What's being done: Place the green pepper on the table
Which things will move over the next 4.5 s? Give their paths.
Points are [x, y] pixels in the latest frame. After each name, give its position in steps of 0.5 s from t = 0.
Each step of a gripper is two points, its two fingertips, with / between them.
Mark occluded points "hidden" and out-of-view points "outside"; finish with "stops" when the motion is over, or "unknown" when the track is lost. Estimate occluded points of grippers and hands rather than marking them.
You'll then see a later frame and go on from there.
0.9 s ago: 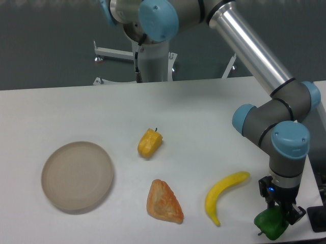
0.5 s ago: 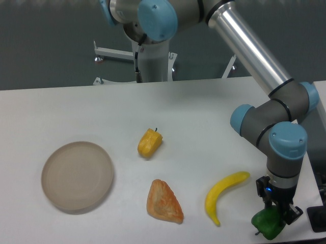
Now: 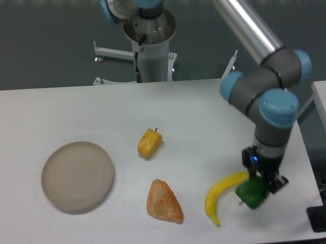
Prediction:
green bell pepper: [252, 192] [243, 164] [233, 136] [229, 123] [228, 123] stops
black robot gripper: [252, 180]/[267, 193] [243, 152]/[257, 164] [233, 124]/[247, 135] [229, 111]/[243, 121] [227, 112]/[241, 121] [226, 112]/[241, 122] [225, 114]/[240, 125] [231, 121]/[249, 135] [240, 130]/[261, 147] [248, 138]/[272, 159]

